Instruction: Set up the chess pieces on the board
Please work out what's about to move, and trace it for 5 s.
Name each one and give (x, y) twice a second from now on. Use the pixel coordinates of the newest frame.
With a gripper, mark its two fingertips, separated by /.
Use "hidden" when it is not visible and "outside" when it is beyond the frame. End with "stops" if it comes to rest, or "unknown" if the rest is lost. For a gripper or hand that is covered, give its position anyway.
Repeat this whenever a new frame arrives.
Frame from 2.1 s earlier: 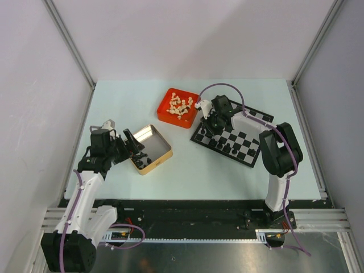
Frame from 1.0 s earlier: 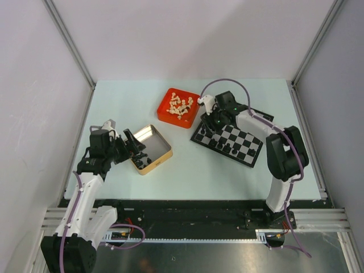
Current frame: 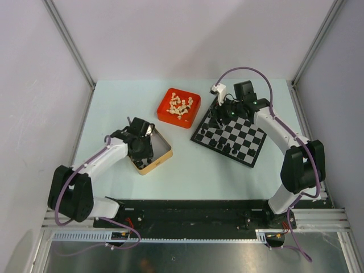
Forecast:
black chess pawn: (149, 161) (149, 161) (149, 161) hidden hidden hidden (210, 129) (217, 130) (219, 133) stops
robot's left gripper: (142, 159)/(151, 157) (145, 159)/(151, 159) (147, 160)/(149, 160) (147, 153)/(149, 153) (157, 139)/(158, 139) (188, 133)/(189, 133) (208, 129)/(209, 129) (218, 129)/(219, 130) (219, 132)/(220, 133) (219, 133)/(221, 133) (219, 130)/(224, 131)
robot's right gripper: (208, 125)/(214, 118) (209, 126)/(215, 119) (209, 126)/(215, 119) (209, 126)/(215, 119) (213, 124)/(219, 117) (226, 118)/(232, 112) (232, 118)/(238, 113) (234, 116)/(241, 112) stops

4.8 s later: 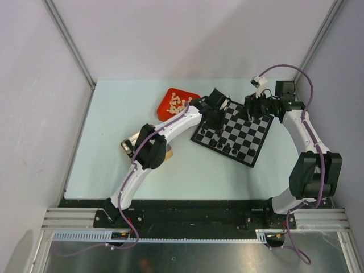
robot's left gripper: (220, 131)/(223, 132) (214, 115)/(224, 116) (178, 102)/(198, 104) (140, 130)/(160, 128) (138, 138)/(157, 136) (137, 141)/(156, 138) (136, 143)/(155, 139) stops
robot's right gripper: (236, 116)/(243, 111) (235, 116)/(242, 111) (230, 119)/(236, 113) (223, 123)/(228, 116) (219, 127)/(225, 121) (218, 132)/(221, 129) (218, 132)/(218, 131) (215, 133)/(215, 133) (214, 134)/(215, 133) (215, 134)/(215, 133) (215, 135)/(217, 131)

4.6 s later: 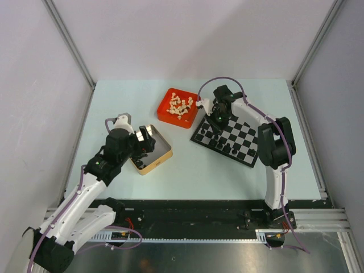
black chess pawn: (144, 155) (144, 155) (144, 155) (144, 155) (144, 155) (144, 154) (146, 149) (152, 143) (162, 136) (165, 134) (167, 134)
robot's left gripper: (135, 143)/(154, 140) (136, 144)/(154, 140) (141, 149)/(156, 144) (141, 153)/(152, 149) (138, 151)/(146, 150) (141, 153)/(142, 152) (143, 151)/(143, 151) (151, 138)/(151, 138) (162, 131)/(162, 131) stops
robot's right gripper: (215, 134)/(216, 133) (215, 131)/(219, 127) (213, 122)/(217, 117) (213, 128)/(216, 123) (212, 126)/(216, 122) (212, 126)/(216, 122) (212, 127)/(215, 122) (184, 133)/(186, 128) (167, 134)/(172, 131) (165, 135)/(169, 133) (167, 134)/(168, 133)

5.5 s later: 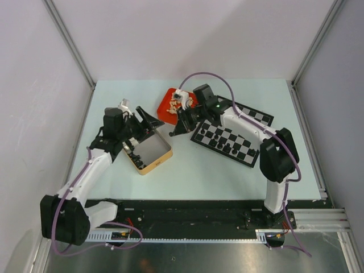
black chess pawn: (172, 134) (222, 121) (227, 131) (224, 136) (223, 138) stops
robot's left gripper: (154, 132)/(163, 122) (135, 132)/(146, 122) (136, 139)/(147, 130) (136, 140)/(148, 131) (136, 140)/(148, 132) (136, 141)/(148, 132) (136, 142)/(148, 133) (134, 141)/(147, 133) (135, 138)/(147, 130) (133, 143)/(151, 138) (134, 151)/(146, 150)
robot's right gripper: (174, 133)/(175, 133) (222, 121)/(223, 121) (228, 132)/(228, 131) (223, 136)/(224, 135) (224, 138)/(225, 138) (224, 140)/(225, 139) (222, 139)/(225, 136) (229, 128)/(234, 124) (239, 117)/(244, 113) (239, 117)/(245, 113) (234, 119)/(239, 115)

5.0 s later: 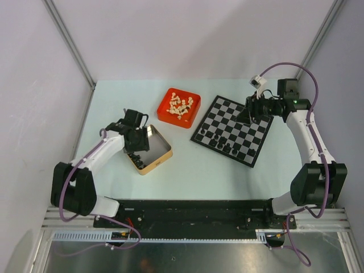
black chess rook: (138, 157) (138, 157) (138, 157) (138, 156) (140, 152) (147, 151) (146, 150) (146, 151) (152, 144) (172, 139) (196, 147)
robot's left gripper: (134, 151)/(146, 150) (133, 148)/(141, 150) (137, 152)/(141, 155) (135, 154)/(139, 158) (143, 147)/(145, 148) (148, 147)/(154, 149) (142, 149)/(150, 152) (144, 150)/(148, 152) (145, 146)/(148, 147) (176, 141)/(178, 143) (195, 148)/(196, 151)
robot's right gripper: (234, 119)/(239, 115) (231, 121)/(236, 117) (231, 122)/(236, 117) (233, 121)/(237, 117) (235, 120)/(240, 116) (235, 120)/(240, 116) (235, 120)/(240, 116) (236, 120)/(241, 116) (230, 123)/(235, 118) (208, 149)/(205, 133) (204, 151)/(200, 137)

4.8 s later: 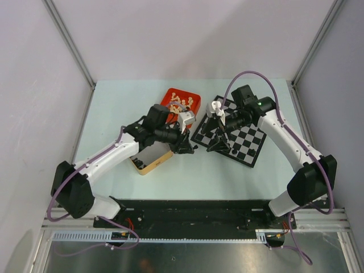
black chess rook: (195, 147) (199, 146) (200, 146) (201, 147) (225, 146) (244, 153) (249, 156) stops
robot's left gripper: (192, 149)/(194, 151) (198, 147)/(199, 150) (198, 148)/(200, 150) (193, 141)/(198, 151) (156, 126)/(172, 137) (145, 129)/(163, 135) (145, 130)/(163, 136) stops
robot's right gripper: (207, 150)/(202, 134) (201, 152)/(198, 142) (199, 148)/(198, 145) (202, 146)/(202, 144) (221, 143)/(222, 142) (246, 155)/(247, 153) (250, 155)/(251, 154) (248, 155)/(250, 154) (248, 156)/(250, 155) (247, 158)/(251, 155) (242, 151)/(252, 143)

